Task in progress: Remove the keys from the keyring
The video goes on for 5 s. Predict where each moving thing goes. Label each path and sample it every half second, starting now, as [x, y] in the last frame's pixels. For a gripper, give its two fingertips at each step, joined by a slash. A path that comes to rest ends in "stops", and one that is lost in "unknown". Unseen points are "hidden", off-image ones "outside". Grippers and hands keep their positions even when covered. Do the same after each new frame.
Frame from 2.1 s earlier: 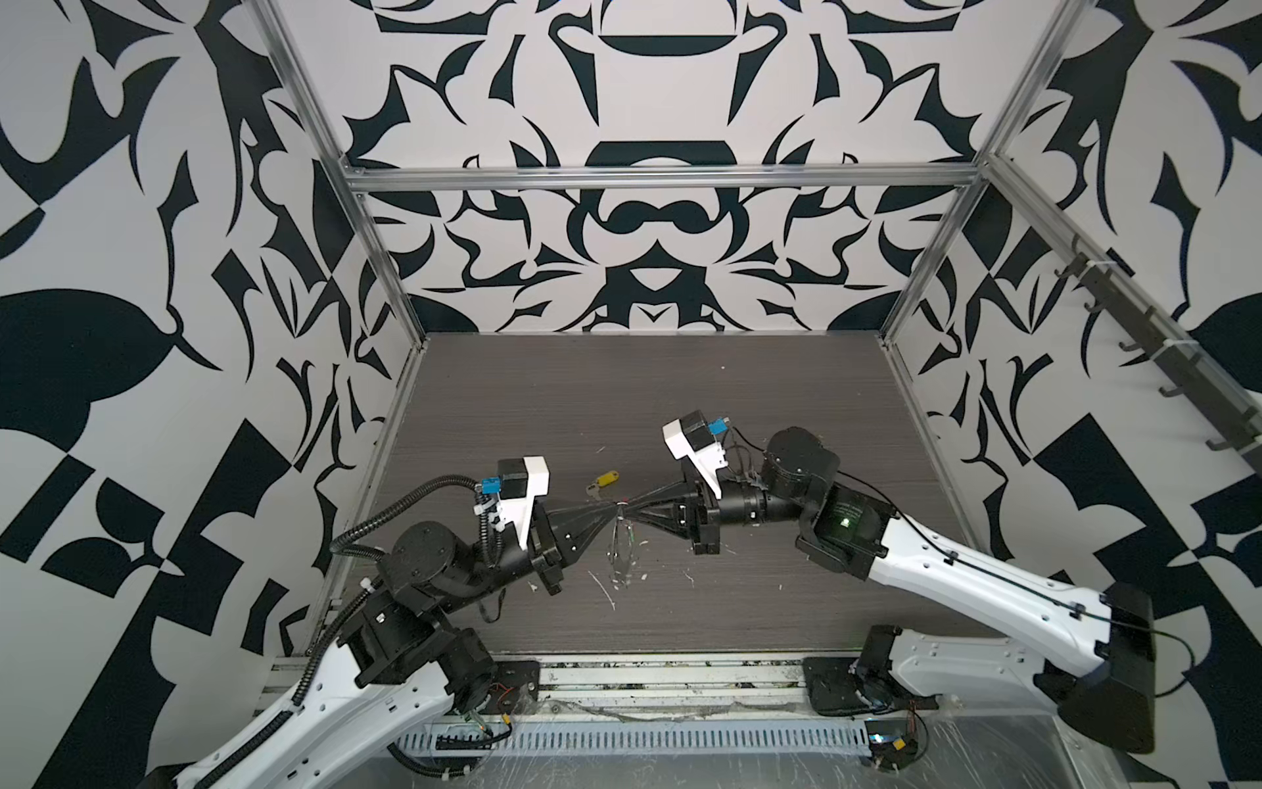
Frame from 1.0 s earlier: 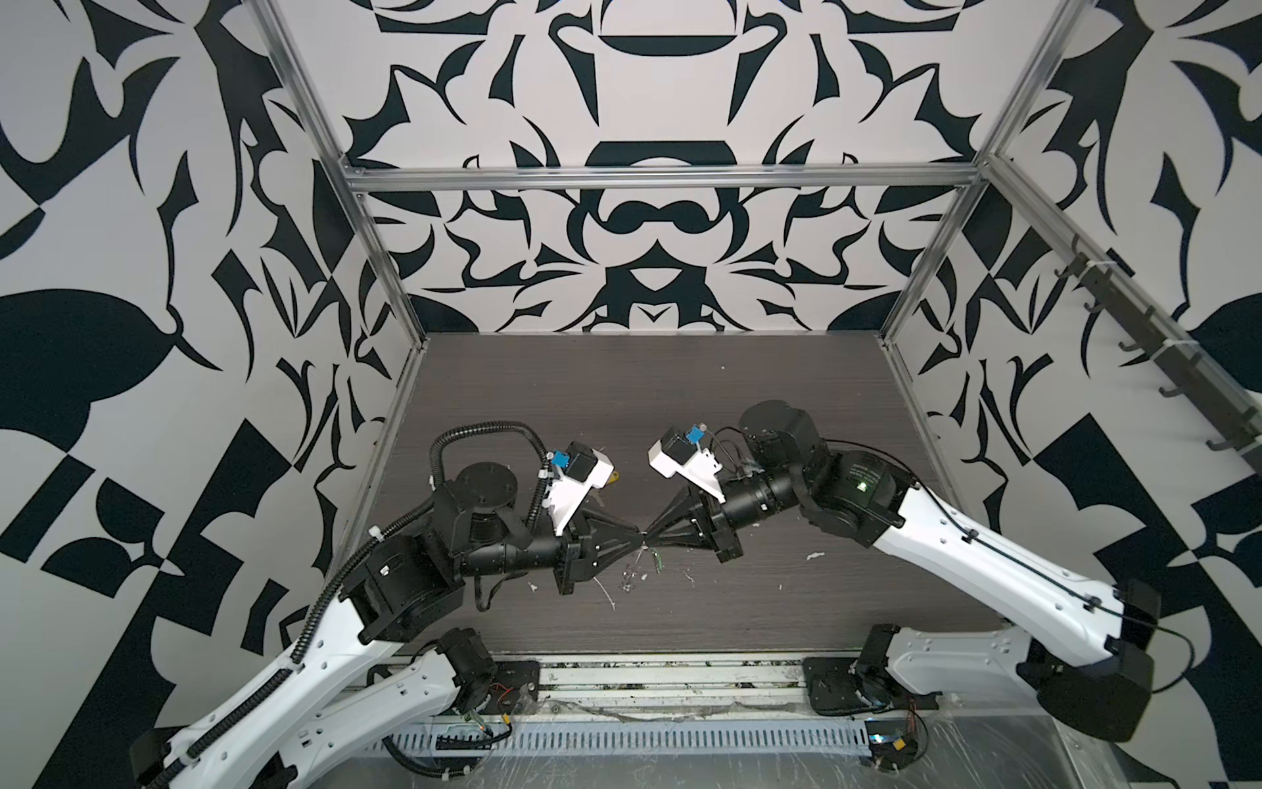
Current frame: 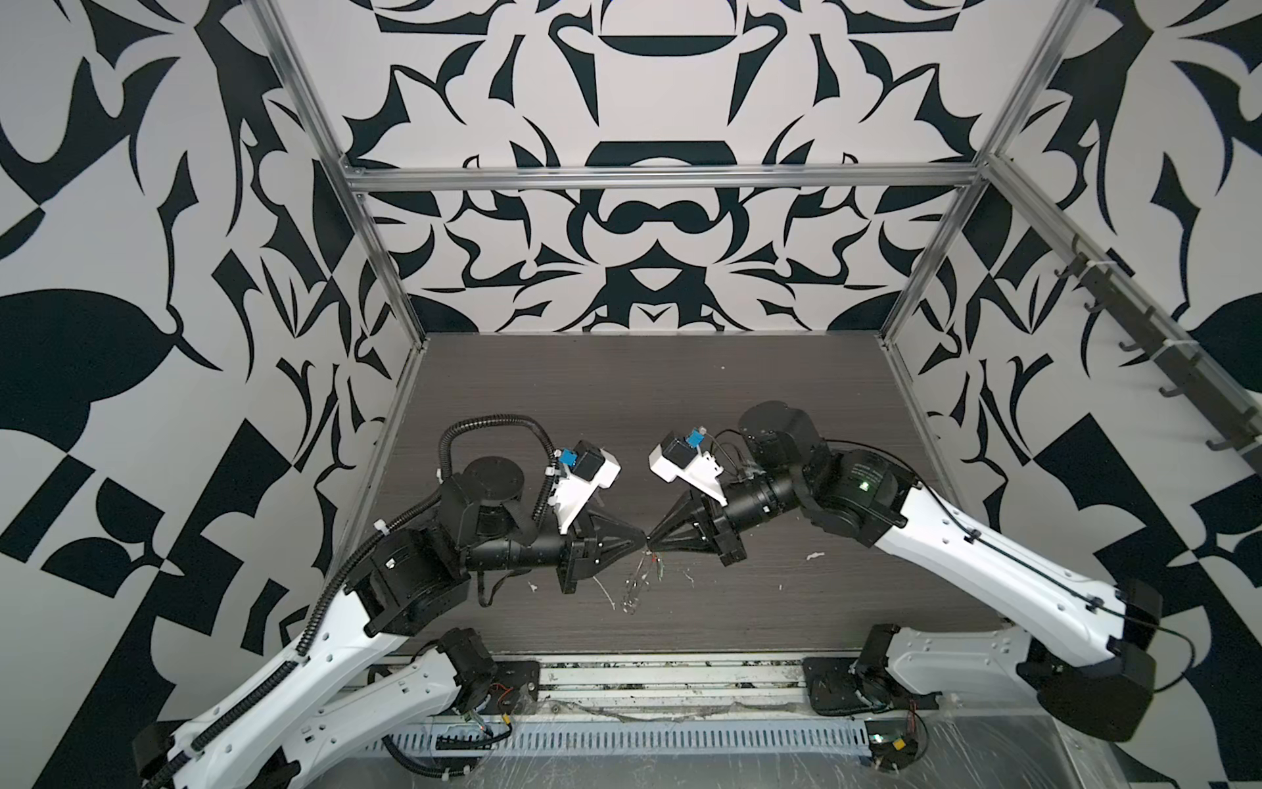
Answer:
large metal keyring with red sleeve: [639, 572] [641, 568] [629, 530] [627, 518] [619, 517] [612, 518] stops
key with green tag: [651, 558] [649, 564] [634, 546] [629, 527] [627, 507] [625, 505] [624, 504] [622, 503] [639, 501] [670, 497] hidden
robot's left gripper: [643, 538]/[645, 542] [633, 530]/[634, 530] [615, 498]/[615, 498] [615, 492]/[615, 492] [613, 491]/[614, 492] [613, 491]/[613, 491] [611, 490]/[611, 490] [608, 488]/[608, 488] [608, 484]/[608, 485] [595, 478]/[596, 479] [592, 486]/[593, 486]
robot's right gripper: [649, 544]/[649, 544] [646, 537]/[645, 518] [645, 530]/[652, 500] [633, 514]/[643, 487] [622, 517]/[634, 487] [616, 515]/[628, 489] [623, 507]/[631, 492] [627, 508]/[628, 507] [599, 531]/[600, 530] [641, 527]/[641, 525] [713, 527]/[714, 526]

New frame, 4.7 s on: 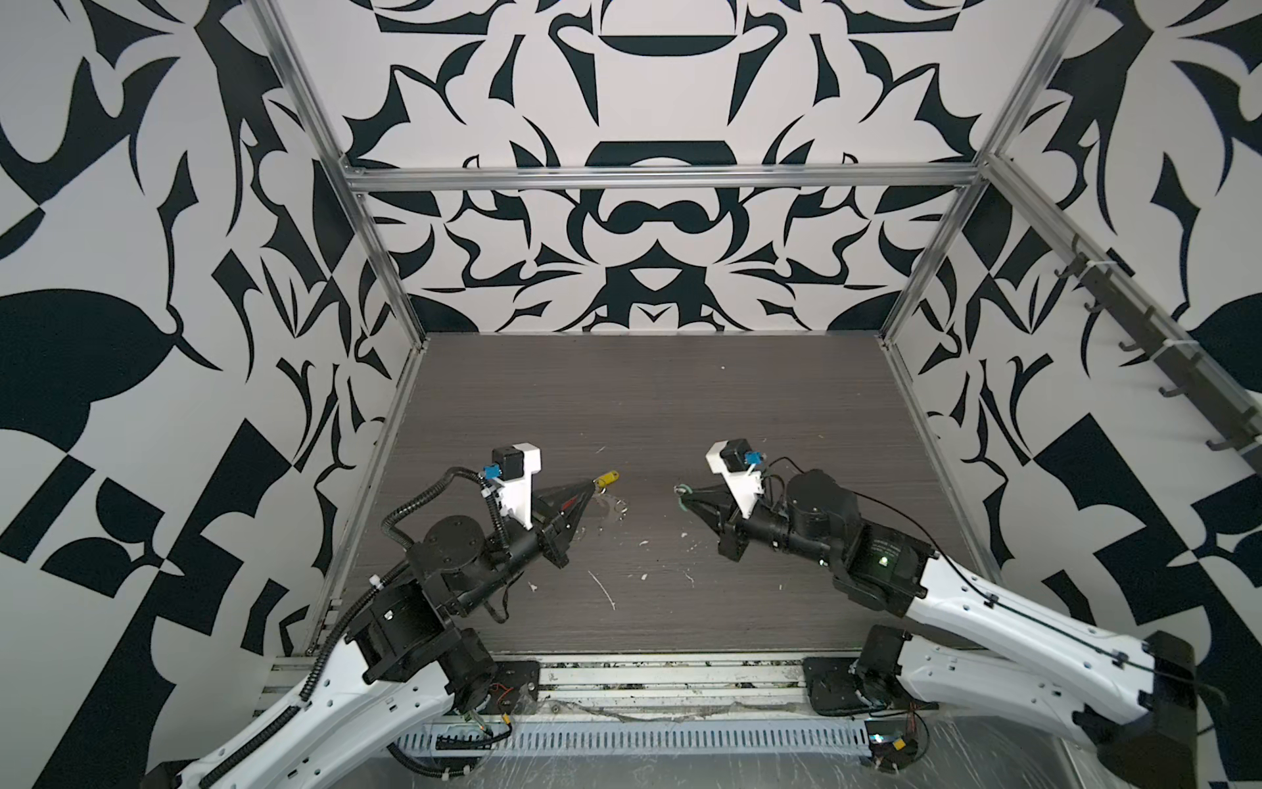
large metal keyring with red sleeve: [605, 507] [613, 516] [621, 526] [626, 529] [630, 525] [628, 523] [635, 525] [642, 526] [648, 539] stops
key with green tag: [682, 495] hidden hidden [730, 550] hidden hidden hidden [730, 550] stops
robot's left gripper: [593, 484]/[594, 485] [598, 491]/[599, 492] [614, 500]/[614, 500] [615, 500]/[615, 501] [615, 496]/[615, 496] [620, 497]/[620, 497] [614, 493]/[629, 502] [573, 475]/[608, 499] [569, 476]/[604, 499] [566, 462]/[610, 482] [497, 417]/[553, 409]
robot's right gripper: [682, 499]/[683, 498] [718, 538]/[719, 538] [720, 548]/[735, 546] [696, 502]/[718, 493] [641, 544]/[657, 509] [632, 537]/[649, 508] [634, 516]/[634, 514] [652, 507]/[653, 506] [660, 521]/[685, 514] [693, 475]/[734, 461] [709, 483]/[751, 470]

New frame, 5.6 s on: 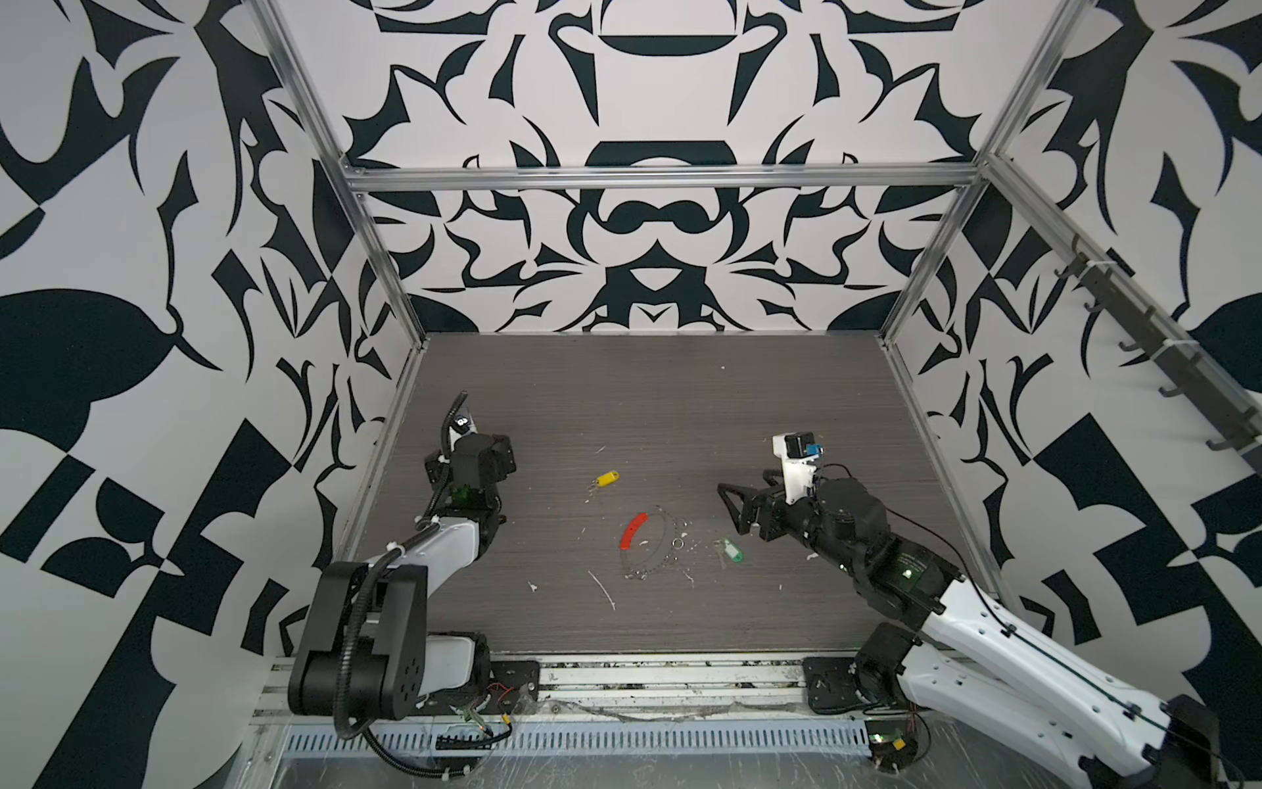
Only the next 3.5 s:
robot's right gripper: [720, 487]/[763, 474] [717, 490]/[761, 479] [717, 480]/[762, 471] [768, 440]/[825, 435] [805, 459]/[857, 459] stops

